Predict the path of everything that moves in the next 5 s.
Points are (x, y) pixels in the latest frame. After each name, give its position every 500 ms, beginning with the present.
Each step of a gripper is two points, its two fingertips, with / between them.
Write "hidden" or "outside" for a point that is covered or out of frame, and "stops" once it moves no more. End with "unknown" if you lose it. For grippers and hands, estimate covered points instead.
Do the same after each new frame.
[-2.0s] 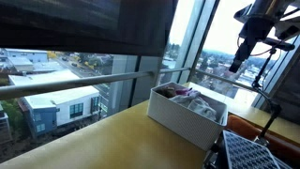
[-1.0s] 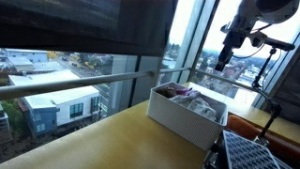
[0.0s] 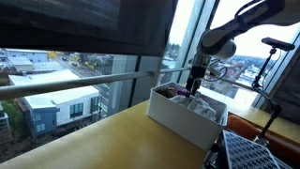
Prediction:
cream towel: (200, 109) (203, 117) (205, 119) (203, 99) (198, 66) hidden hidden hidden (104, 107) (140, 138) (140, 130)
purple checkered garment: (186, 102) (193, 107) (196, 107) (194, 104) (190, 100) (157, 84) (122, 72) (82, 92) (92, 152) (89, 165) (112, 162)
bright pink cloth: (183, 93) (188, 97) (189, 99) (190, 80) (191, 46) hidden hidden hidden hidden (133, 100) (129, 98)
brown plush animal: (169, 93) (172, 96) (174, 99) (172, 100) (169, 100) hidden hidden hidden hidden hidden hidden
robot gripper: (187, 96)/(192, 97) (194, 119)/(200, 118) (200, 123)/(204, 122) (202, 102)/(206, 101) (203, 67)/(208, 66) outside outside outside (95, 103)/(112, 100) (137, 143)/(148, 137) (143, 125)/(157, 118)

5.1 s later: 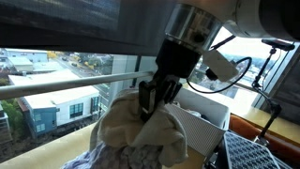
cream towel: (140, 129) (126, 151) (124, 155) stops
purple checkered garment: (115, 161) (87, 166) (82, 167) stops
bright pink cloth: (129, 98) (116, 131) (113, 137) stops
small off-white cloth: (174, 107) (174, 107) (174, 107) (174, 107) (174, 107) (174, 108) (174, 109) (173, 110) (172, 104) (170, 88) (165, 69)
robot gripper: (144, 122)/(158, 115) (159, 98)/(177, 94) (172, 86)/(188, 84) (184, 76)/(198, 77) (182, 80)/(196, 80) (178, 87)/(190, 87) (174, 97)/(184, 97) (171, 106)/(177, 107) (168, 102)/(174, 103) (166, 80)/(172, 82) (162, 57)/(168, 59)

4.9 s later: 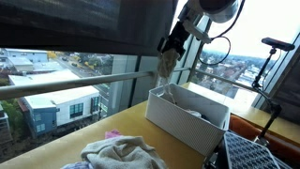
small off-white cloth: (167, 67) (149, 84) (138, 121) (136, 136) stops
peach garment: (193, 117) (193, 117) (193, 117) (193, 117) (193, 117) (193, 117) hidden hidden hidden (192, 120) (193, 102)
dark navy cloth: (203, 120) (203, 120) (203, 120) (203, 120) (203, 120) (203, 120) hidden hidden hidden (193, 121) (190, 106)
grey sock: hidden hidden hidden hidden hidden hidden hidden hidden hidden (194, 112) (197, 92)
brown plush animal: (174, 110) (174, 110) (174, 110) (174, 110) (174, 110) (174, 110) hidden hidden hidden (173, 107) (173, 102)
robot gripper: (164, 55)/(171, 57) (146, 70)/(153, 71) (136, 98)/(148, 96) (144, 101)/(160, 98) (162, 93)/(179, 92) (178, 107)/(194, 107) (184, 120)/(199, 121) (182, 129)/(196, 131) (182, 125)/(192, 127) (183, 119)/(190, 120) (186, 95)/(193, 97)

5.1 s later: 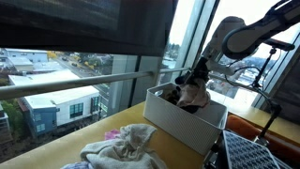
peach garment: (194, 95) (189, 59) (177, 23) (159, 42) (148, 115) (142, 141) (144, 143) (148, 144) (159, 147) (166, 148) (166, 148)
dark navy cloth: (188, 100) (182, 78) (162, 60) (147, 80) (139, 114) (132, 127) (133, 128) (138, 127) (160, 126) (172, 127) (172, 127)
grey sock: (199, 84) (202, 55) hidden hidden (157, 94) (147, 120) (142, 117) (145, 114) (178, 125) (200, 147) (199, 162)
robot gripper: (187, 87)/(194, 89) (191, 56)/(198, 59) outside outside (136, 102)/(146, 101) (125, 133)/(135, 130) (139, 103)/(153, 101) (155, 79)/(172, 77) (169, 94)/(184, 92) (170, 103)/(184, 103) (169, 109)/(182, 109)

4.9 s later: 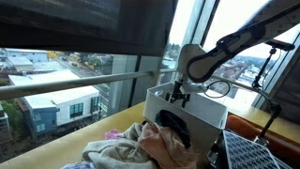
brown plush animal: hidden hidden hidden (172, 100) (175, 77) (159, 76) (126, 110) (112, 139) (109, 148) stops
robot gripper: (169, 107)/(183, 108) (168, 114)/(180, 115) (170, 114)/(177, 115) (173, 100)/(179, 102) (179, 77)/(186, 78) (164, 75)/(174, 75) (135, 110)/(148, 108) (126, 136)/(140, 136) (126, 137)/(142, 134) (127, 129)/(146, 121) (125, 123)/(147, 113)

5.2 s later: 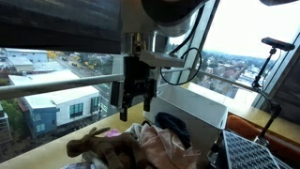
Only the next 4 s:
cream towel: (123, 158) (123, 158) (123, 158) (123, 158) (122, 158) (121, 158) (111, 159) (123, 145) (139, 130)
purple checkered garment: (82, 167) (82, 167) (82, 167) (82, 167) (82, 167) (81, 167) (68, 167) (64, 167) (62, 167)
bright pink cloth: (113, 137) (113, 137) (113, 137) (113, 137) (112, 136) (109, 135) (100, 136) hidden hidden
small off-white cloth: (135, 135) (135, 135) (135, 135) (135, 134) (136, 133) (133, 131) (124, 133) (114, 133) (104, 134)
peach garment: (166, 149) (166, 149) (167, 150) (170, 154) (171, 157) (169, 155) (161, 153) (173, 133) (189, 109)
dark navy cloth: (172, 128) (172, 128) (173, 130) (174, 138) (171, 144) (169, 144) (160, 142) (165, 130) (173, 116)
brown plush animal: (108, 150) (108, 150) (108, 150) (108, 150) (108, 149) (106, 148) (88, 150) (90, 149) (96, 148)
robot gripper: (123, 121)/(147, 111) (130, 120)/(151, 109) (147, 131)/(165, 117) (154, 157)/(171, 143) (154, 167)/(166, 157) (152, 165)/(159, 160) (141, 164)/(150, 159) (155, 126)/(164, 121) (172, 81)/(182, 79)

